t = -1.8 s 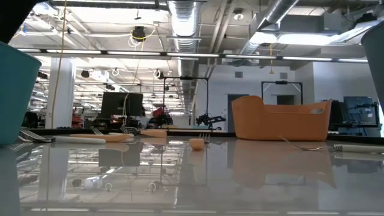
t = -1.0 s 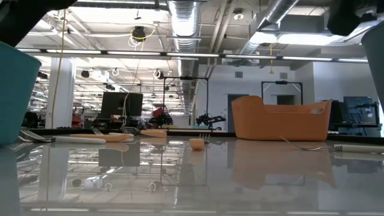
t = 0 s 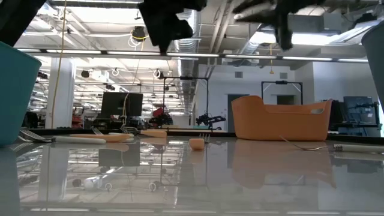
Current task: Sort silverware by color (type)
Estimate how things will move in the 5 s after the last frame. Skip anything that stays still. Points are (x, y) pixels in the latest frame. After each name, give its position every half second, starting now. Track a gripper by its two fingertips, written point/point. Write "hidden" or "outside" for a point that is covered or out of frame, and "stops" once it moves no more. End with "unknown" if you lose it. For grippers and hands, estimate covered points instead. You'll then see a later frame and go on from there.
orange-handled fork: (199, 142) (199, 142) (198, 142) (197, 142) (196, 142) (223, 100) (250, 58) (274, 88) (281, 107) hidden hidden
robot's left gripper: (163, 54)/(157, 48) (122, 41)/(117, 37) (124, 33)/(120, 30) (119, 36)/(114, 32) (117, 37)/(113, 34) (126, 39)/(122, 36) (160, 28)/(160, 25) (177, 27)/(180, 24) (183, 36)/(186, 33) (184, 37)/(186, 33) (159, 50)/(160, 46)
robot's right gripper: (232, 14)/(234, 23) (195, 68)/(200, 74) (184, 120)/(193, 123) (192, 128)/(211, 131) (198, 155)/(210, 156) (194, 104)/(195, 105) (236, 51)/(237, 51) (262, 86)/(262, 86) (268, 107)/(267, 106) (271, 106)/(269, 105) (251, 73)/(253, 74)

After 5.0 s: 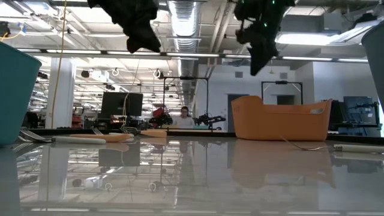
white-handled fork: (336, 147) (336, 147) (336, 147) (336, 147) (336, 147) (302, 121) (234, 64) (218, 41) (202, 18) (193, 5) (193, 4)
robot's left gripper: (159, 50)/(160, 46) (153, 64)/(153, 61) (153, 65)/(153, 62) (152, 66)/(152, 63) (152, 66)/(152, 63) (143, 61)/(141, 57) (173, 29)/(171, 21) (189, 10)/(189, 2) (190, 6)/outside outside outside
robot's right gripper: (251, 73)/(253, 74) (271, 68)/(269, 71) (305, 98)/(305, 102) (325, 126)/(324, 129) (336, 160)/(332, 157) (299, 133)/(299, 133) (215, 36)/(215, 36) outside outside outside outside

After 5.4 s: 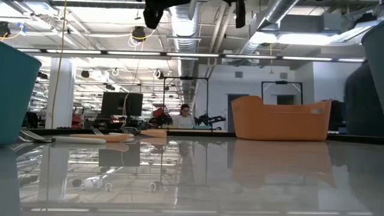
white-handled fork: (193, 4) (181, 6) (181, 6) (180, 7) (141, 3) hidden hidden hidden hidden hidden hidden
robot's left gripper: outside (194, 11)/(195, 3) (187, 13)/(189, 6) (189, 17)/(189, 14) (147, 6)/(147, 5) outside outside outside outside (129, 60)/(127, 42) (95, 120)/(90, 117)
robot's right gripper: outside outside outside outside outside outside/(209, 10) (205, 5)/(205, 28) (205, 9)/(205, 31) (204, 2)/(205, 26) outside/(210, 17) outside/(214, 21)

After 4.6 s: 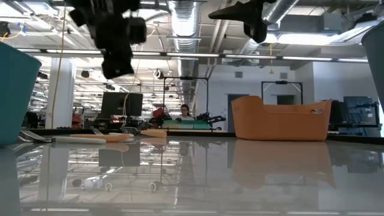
orange-handled fork: (84, 137) (84, 137) (84, 137) (84, 137) (86, 137) (147, 60) (174, 13) (178, 22) (203, 31) (233, 40) (250, 45)
robot's left gripper: (133, 75)/(133, 62) (93, 127)/(87, 125) (100, 135)/(93, 137) (99, 145)/(91, 148) (112, 140)/(111, 141) (172, 53)/(173, 52) outside (180, 6)/(182, 2) (181, 11)/(183, 7) (178, 18)/(183, 10) (148, 32)/(156, 23)
robot's right gripper: outside/(211, 17) outside/(215, 23) outside/(217, 26) outside/(218, 24) outside/(217, 24) (212, 0)/(216, 26) outside/(200, 6) (183, 15)/(192, 28) (171, 38)/(181, 44) (205, 40)/(205, 40) (281, 73)/(281, 72)

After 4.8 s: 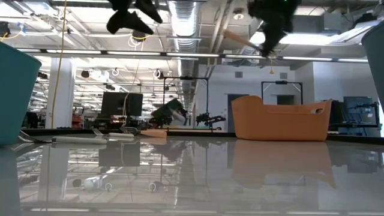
white-handled fork: (114, 134) (114, 134) (114, 134) (114, 134) (114, 134) (114, 134) (114, 134) (114, 134) (103, 134) (116, 134) (144, 134)
robot's left gripper: (154, 31)/(162, 22) (149, 30)/(156, 20) (146, 31)/(154, 20) (139, 41)/(146, 33) (141, 91)/(144, 89) (133, 109)/(130, 112) (120, 120)/(113, 123) (120, 132)/(113, 133) (110, 140)/(107, 140) (130, 134)/(129, 135) (156, 79)/(156, 79)
robot's right gripper: (263, 57)/(263, 57) (290, 94)/(290, 93) (295, 106)/(292, 103) (294, 75)/(298, 75) (276, 14)/(278, 22) (282, 30)/(281, 38) (280, 26)/(279, 35) (278, 23)/(278, 33) (275, 18)/(276, 29) (271, 22)/(272, 32) (263, 28)/(265, 37)

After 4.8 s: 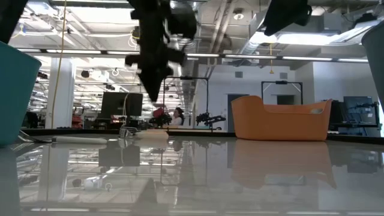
white-handled fork: (145, 134) (144, 133) (143, 132) (143, 131) (107, 23) hidden hidden hidden hidden hidden hidden
robot's left gripper: (154, 101)/(154, 101) (149, 97)/(146, 96) (150, 133)/(141, 137) (147, 133)/(146, 133) (119, 19)/(118, 18) outside outside outside (118, 56)/(122, 53) (88, 112)/(93, 112) (72, 128)/(74, 131)
robot's right gripper: (266, 26)/(267, 36) (259, 29)/(261, 37) (265, 24)/(265, 33) (265, 26)/(265, 34) (248, 25)/(250, 34) (230, 34)/(235, 41) (232, 31)/(236, 39) (241, 36)/(243, 43) (248, 31)/(248, 39) (256, 21)/(256, 31) (263, 16)/(261, 26)

